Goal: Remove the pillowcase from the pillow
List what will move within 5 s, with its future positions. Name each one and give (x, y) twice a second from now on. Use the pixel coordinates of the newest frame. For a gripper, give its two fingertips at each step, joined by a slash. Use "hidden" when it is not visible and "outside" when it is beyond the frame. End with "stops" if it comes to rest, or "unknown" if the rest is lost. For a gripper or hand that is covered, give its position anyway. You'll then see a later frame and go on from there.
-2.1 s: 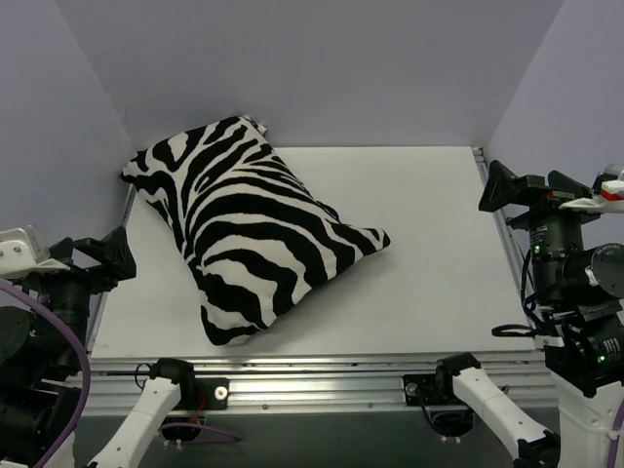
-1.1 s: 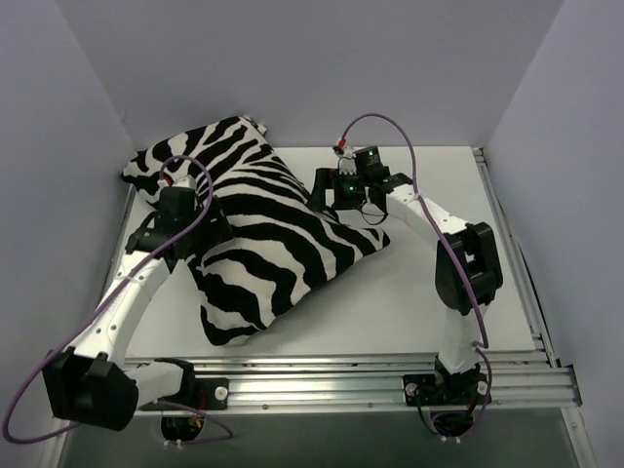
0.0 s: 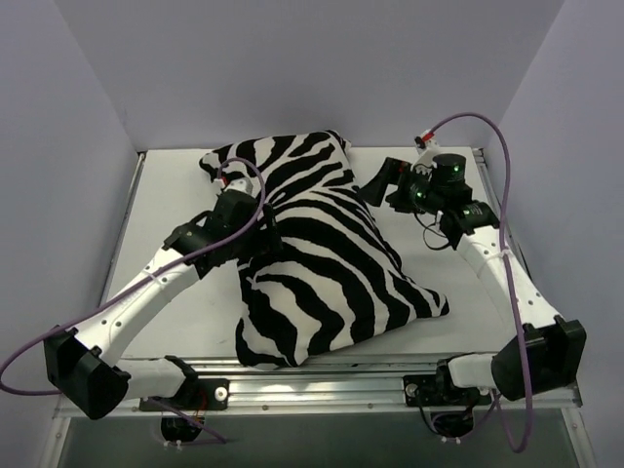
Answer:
zebra and grey pillowcase: (314, 250) (314, 249) (324, 239) (364, 217) (333, 224) (301, 254) (293, 285) (275, 304) (274, 282) (265, 243) (259, 233)
robot's left gripper: (249, 248)/(282, 242) (257, 236)/(287, 229) (274, 245)/(302, 236) (314, 234)/(342, 227) (278, 275)/(303, 264) (210, 272)/(235, 256) (164, 270)/(193, 251) (204, 285)/(237, 270) (229, 269)/(254, 249) (217, 209)/(238, 189) (267, 207)/(300, 217)
robot's right gripper: (355, 194)/(381, 197) (332, 198)/(353, 206) (341, 200)/(341, 200) (338, 161)/(338, 161) (291, 211)/(292, 211) (237, 299)/(253, 281) (231, 276)/(256, 251) (303, 244)/(336, 232) (299, 261)/(326, 254) (275, 198)/(301, 194) (296, 180)/(327, 177)

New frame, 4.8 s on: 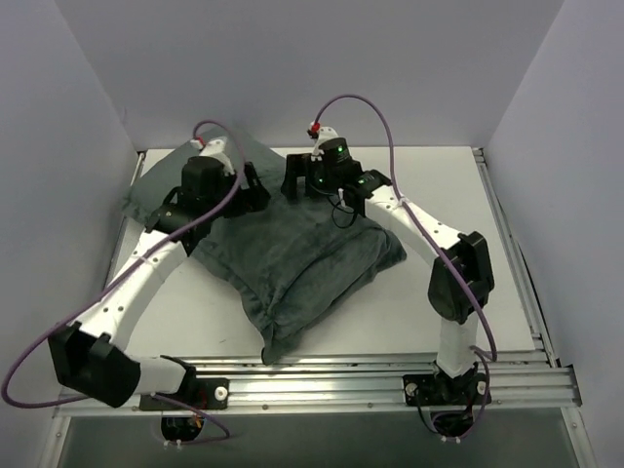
zebra and grey pillowcase: (261, 234) (255, 230) (255, 230) (255, 230) (249, 227) stops
robot's left gripper: (238, 201)/(269, 195) (299, 229)/(327, 256) (299, 230)/(325, 257) (275, 212)/(306, 232) (267, 213)/(299, 224) (263, 214)/(296, 223) (262, 213)/(295, 222) (259, 211)/(286, 216) (261, 222)/(285, 225) (263, 227)/(287, 229) (265, 228)/(289, 230)
robot's right gripper: (281, 189)/(310, 184) (349, 188)/(381, 192) (363, 221)/(394, 227) (360, 225)/(390, 230) (329, 236)/(358, 237) (315, 238)/(343, 242) (328, 240)/(328, 240) (359, 249)/(359, 249) (368, 250)/(368, 251) (330, 214)/(355, 218) (368, 245)/(381, 251)

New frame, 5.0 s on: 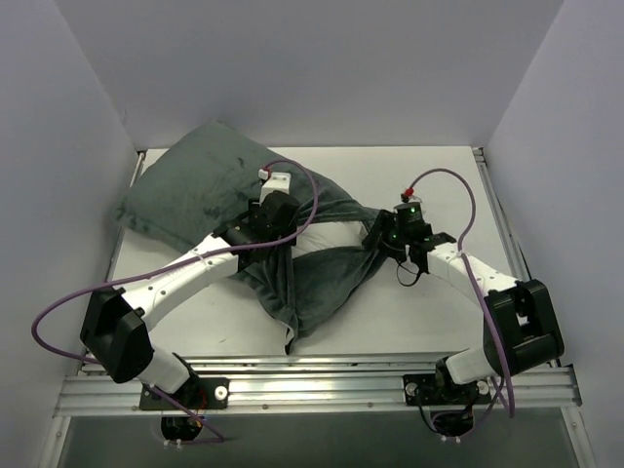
zebra and grey pillowcase: (248, 222) (253, 224) (240, 222) (234, 222) (232, 222) (232, 222) (232, 222) (232, 222) (244, 234) stops
white pillow: (249, 220) (253, 222) (242, 219) (234, 219) (232, 219) (232, 219) (232, 219) (232, 219) (244, 229) stops
robot's left gripper: (265, 228)/(288, 230) (268, 231)/(291, 232) (257, 229)/(290, 232) (292, 211)/(329, 222) (304, 219)/(337, 228) (295, 217)/(328, 224) (298, 220)/(328, 227) (311, 225)/(311, 225) (304, 222)/(304, 222) (282, 236)/(282, 236) (301, 220)/(301, 220)
robot's right gripper: (366, 243)/(381, 249) (361, 247)/(366, 249) (338, 230)/(338, 230) (325, 228)/(325, 228) (322, 229)/(322, 229) (323, 232)/(323, 232) (322, 232)/(322, 232) (326, 231)/(326, 231) (367, 219)/(367, 219) (369, 225)/(369, 225) (357, 241)/(358, 242)

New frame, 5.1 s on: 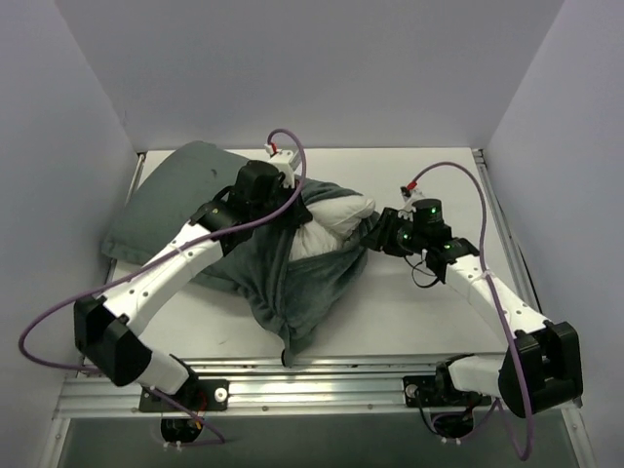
zebra and grey pillowcase: (242, 236) (237, 234) (232, 231) (222, 225) (220, 220) (217, 207) stops
white pillow: (244, 230) (239, 228) (234, 225) (226, 220) (225, 215) (230, 207) (230, 203) (230, 211) stops
robot's left gripper: (310, 214)/(310, 214) (312, 211)/(312, 211) (305, 216)/(305, 216) (305, 221)/(305, 221) (301, 217)/(301, 217) (296, 175)/(297, 175) (292, 143)/(292, 143) (297, 168)/(297, 168) (268, 158)/(298, 149) (245, 237)/(275, 228) (259, 279)/(282, 268)
robot's right gripper: (362, 240)/(369, 241) (315, 244)/(331, 231) (292, 268)/(303, 251) (290, 272)/(291, 271) (289, 271)/(289, 271) (293, 293)/(293, 293) (294, 298)/(294, 298) (301, 305)/(311, 293) (306, 281)/(329, 265) (311, 266)/(337, 258) (302, 265)/(312, 262)

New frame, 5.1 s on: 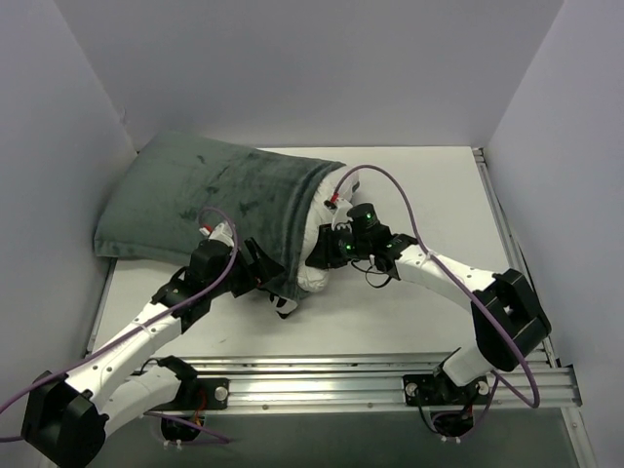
zebra and grey pillowcase: (215, 210) (214, 209) (213, 208) (214, 207) (237, 210) (232, 205) (232, 205) (233, 205) (251, 209) (309, 222) (347, 237)
white pillow: (228, 212) (228, 211) (226, 210) (229, 210) (265, 212) (256, 210) (252, 225) (256, 233) (265, 239) (293, 243) (326, 240)
robot's left gripper: (261, 279)/(284, 268) (266, 288)/(285, 276) (275, 284)/(284, 278) (269, 272)/(269, 272) (241, 248)/(241, 248) (234, 235)/(234, 235) (215, 257)/(226, 252) (193, 260)/(223, 244) (206, 257)/(237, 244) (248, 210)/(276, 201) (242, 193)/(271, 182)
robot's right gripper: (305, 263)/(308, 263) (304, 261)/(304, 261) (301, 262)/(301, 262) (313, 253)/(313, 253) (380, 219)/(381, 219) (349, 231)/(350, 231) (298, 307)/(304, 296) (312, 215)/(334, 199) (290, 254)/(306, 245) (273, 307)/(285, 291) (292, 251)/(312, 241)

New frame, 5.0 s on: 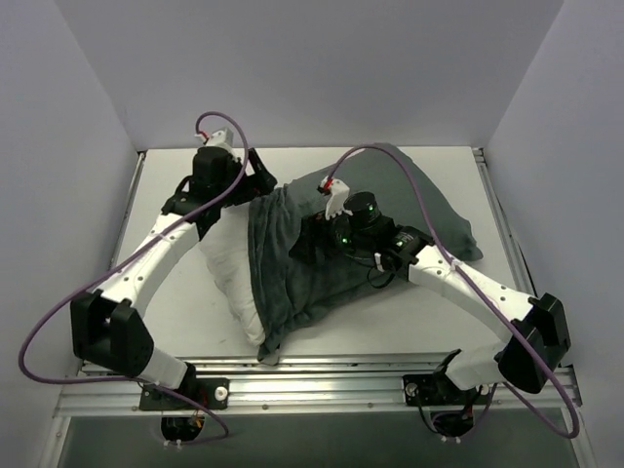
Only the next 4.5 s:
zebra and grey pillowcase: (347, 238) (345, 230) (346, 214) (359, 209) stops
white pillow: (326, 241) (328, 232) (326, 213) (339, 208) stops
robot's left gripper: (246, 190)/(275, 180) (221, 266)/(251, 254) (222, 298)/(251, 285) (238, 285)/(264, 273) (239, 273)/(257, 267) (239, 274)/(257, 270) (248, 271)/(265, 265) (235, 270)/(253, 263) (240, 259)/(257, 250) (263, 261)/(267, 259)
robot's right gripper: (290, 254)/(309, 244) (289, 227)/(311, 222) (294, 205)/(316, 202) (324, 203)/(346, 199) (332, 210)/(355, 206) (334, 215)/(356, 211) (334, 220)/(356, 217) (332, 223)/(354, 220) (332, 224)/(353, 221) (322, 241)/(343, 238)

